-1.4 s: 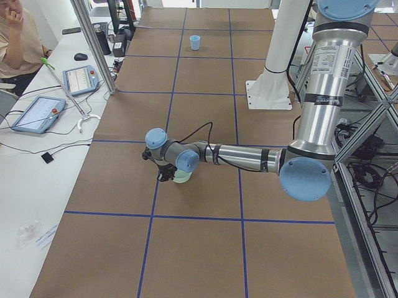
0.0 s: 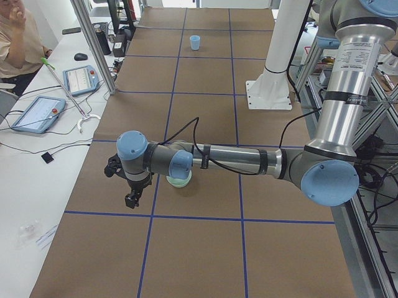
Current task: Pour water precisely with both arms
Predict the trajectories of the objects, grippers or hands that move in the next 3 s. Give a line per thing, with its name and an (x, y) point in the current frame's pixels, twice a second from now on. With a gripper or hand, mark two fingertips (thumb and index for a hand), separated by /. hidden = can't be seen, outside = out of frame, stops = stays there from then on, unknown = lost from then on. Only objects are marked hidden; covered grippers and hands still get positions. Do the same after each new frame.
person's hand: (14, 15)/(16, 8) (24, 29)/(26, 27) (35, 44)/(37, 46) (45, 58)/(48, 65) stops
robot's left gripper: (137, 205)/(149, 185) (150, 223)/(159, 201) (163, 226)/(169, 203) (163, 223)/(170, 200) (163, 221)/(170, 199) (165, 223)/(172, 200) (174, 230)/(179, 206)

